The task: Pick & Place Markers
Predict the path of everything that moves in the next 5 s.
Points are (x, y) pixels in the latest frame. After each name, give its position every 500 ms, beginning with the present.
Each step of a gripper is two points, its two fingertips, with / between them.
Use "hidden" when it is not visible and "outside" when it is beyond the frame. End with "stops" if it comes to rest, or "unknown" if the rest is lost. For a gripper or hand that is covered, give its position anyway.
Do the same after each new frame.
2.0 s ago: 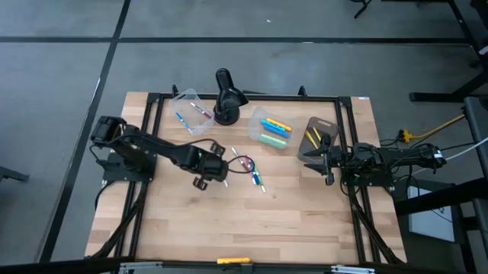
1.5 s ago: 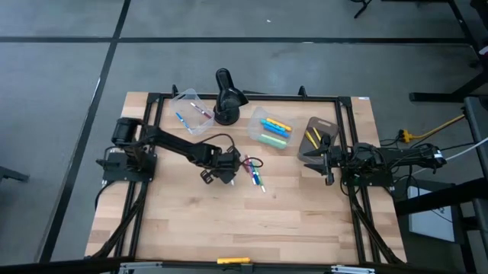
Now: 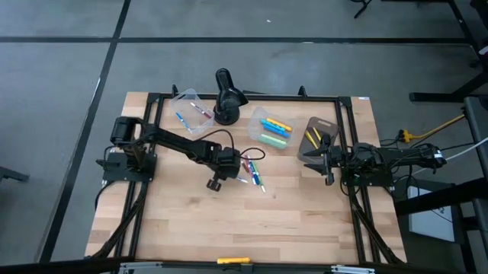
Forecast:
purple marker: (234, 177) (235, 172) (230, 161) (216, 144) (203, 125) (191, 107) (185, 99) (183, 97) (187, 100) (191, 103) hidden
robot's left gripper: (231, 175)/(230, 176) (233, 174)/(233, 175) (227, 160)/(226, 161) (212, 142)/(212, 144) (199, 125)/(200, 127) (186, 106)/(187, 108) (180, 100)/(181, 102) (179, 99)/(180, 101) (182, 101)/(183, 103) (186, 107)/(188, 108) (189, 111)/(190, 113)

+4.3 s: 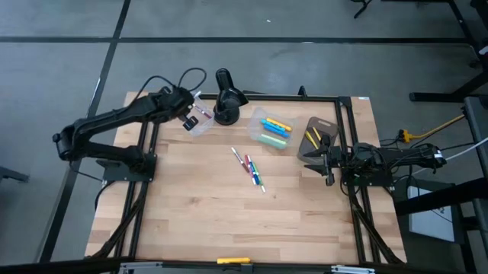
purple marker: (191, 103) hidden hidden hidden hidden (197, 111) stops
robot's left gripper: (185, 105)/(186, 106) (187, 108)/(188, 110) (189, 111)/(189, 113) (189, 112)/(189, 114) (188, 113)/(188, 115) (186, 111)/(187, 114) (186, 111)/(187, 114) (188, 109)/(189, 112) (199, 113)/(201, 117) (214, 124)/(214, 128) (225, 141)/(224, 145)

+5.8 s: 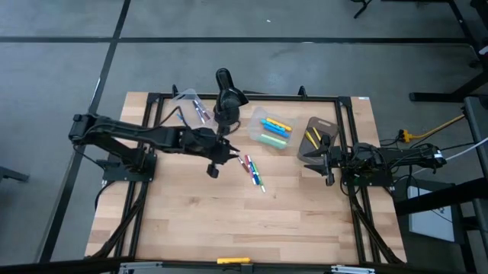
robot's left gripper: (240, 151)/(239, 155) (244, 151)/(242, 155) (247, 149)/(245, 153) (247, 150)/(242, 159) (245, 148)/(240, 155) (246, 148)/(242, 155) (243, 154)/(239, 161) (244, 156)/(239, 162) (243, 158)/(238, 164) (239, 164)/(237, 167) (237, 167)/(236, 169)

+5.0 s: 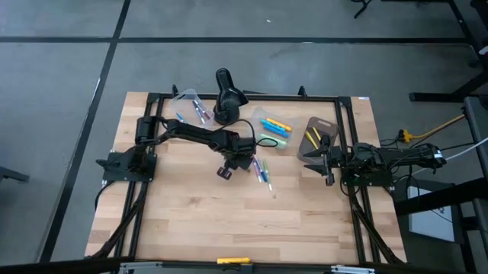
brown marker: (239, 161) (240, 164) (236, 163) (227, 156) (213, 151) (202, 140) (193, 127) (189, 116) (185, 106) stops
pink marker: (256, 167) (259, 167) (259, 167) (258, 167) (256, 167) (252, 169) (246, 171) (239, 174) (232, 178) (224, 183) (217, 189)
blue marker: (261, 168) (265, 166) (266, 166) (263, 167) (260, 168) (256, 169) (251, 170) (246, 172) (240, 172) (233, 173) (225, 173)
robot's left gripper: (237, 167)/(236, 169) (239, 166)/(239, 168) (240, 162)/(239, 163) (230, 155)/(229, 157) (213, 151)/(213, 153) (199, 139)/(199, 141) (195, 127)/(196, 129) (193, 116)/(194, 118) (189, 106)/(190, 108) (184, 101)/(186, 102) (186, 103)/(188, 104)

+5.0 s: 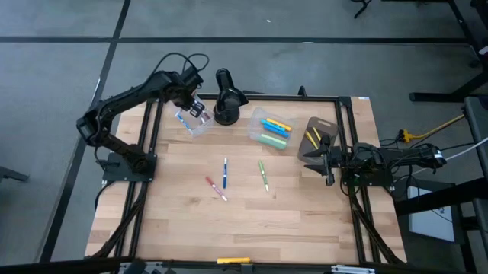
brown marker: (184, 104) (183, 109) (185, 111) hidden (190, 116) (187, 119) (186, 123) stops
pink marker: (217, 189) (210, 195) (204, 202) (197, 211) (191, 220) (186, 231) (181, 243) (178, 255) (177, 260) stops
blue marker: (225, 173) (217, 173) (209, 171) (201, 170) (194, 167) (187, 164) (181, 161) (176, 159) (173, 156) stops
robot's left gripper: (186, 103)/(188, 104) (186, 109)/(187, 110) (189, 107)/(190, 109) (191, 109)/(191, 111) (192, 108)/(192, 113) (185, 115)/(186, 118) (182, 117)/(183, 119) (185, 109)/(185, 110) (193, 118)/(193, 119) (198, 137)/(198, 138) (200, 168)/(200, 169)

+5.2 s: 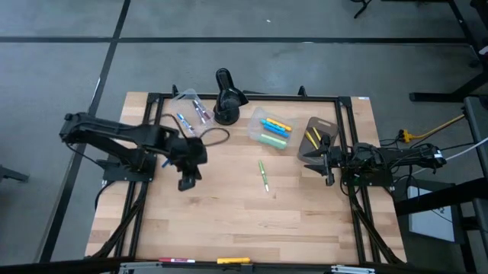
pink marker: (177, 260) (177, 260) (177, 260) (177, 260) (177, 260) (177, 260) (177, 260) (182, 245) (194, 212) (202, 191) (207, 181)
robot's left gripper: (201, 178)/(201, 179) (190, 209)/(190, 212) (187, 229)/(186, 235) (178, 242)/(179, 248) (179, 264)/(179, 269) (178, 264)/(178, 268) (174, 271)/outside (174, 262)/(173, 264) (184, 252)/(184, 252) (200, 214)/(200, 215) (213, 177)/(212, 182)

